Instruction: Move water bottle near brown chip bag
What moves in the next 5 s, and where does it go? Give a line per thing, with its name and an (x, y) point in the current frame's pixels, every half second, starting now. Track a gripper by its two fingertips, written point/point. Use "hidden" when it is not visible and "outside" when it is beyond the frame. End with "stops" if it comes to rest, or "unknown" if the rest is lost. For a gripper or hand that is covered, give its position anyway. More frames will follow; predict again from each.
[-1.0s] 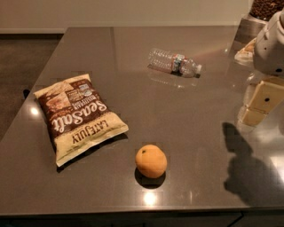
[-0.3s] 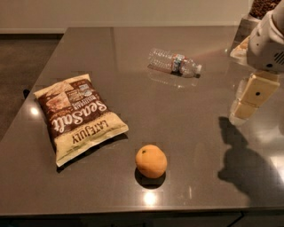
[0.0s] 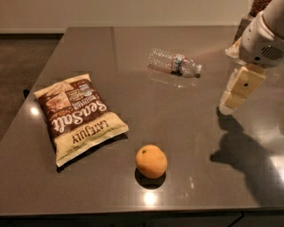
clear plastic water bottle: (174, 63) (174, 63) (174, 63) (174, 63) (174, 63) (173, 63) (171, 62) (170, 64) (168, 74) (153, 88) (141, 95)
robot gripper: (225, 112)/(227, 52) (207, 92)/(220, 49) (189, 76)/(211, 42) (180, 72)/(200, 43) (173, 73)/(192, 48) (173, 72)/(184, 55) (175, 71)/(181, 58) (176, 75)/(182, 62) (174, 86)/(181, 72) (162, 99)/(167, 84) (150, 105)/(155, 90)

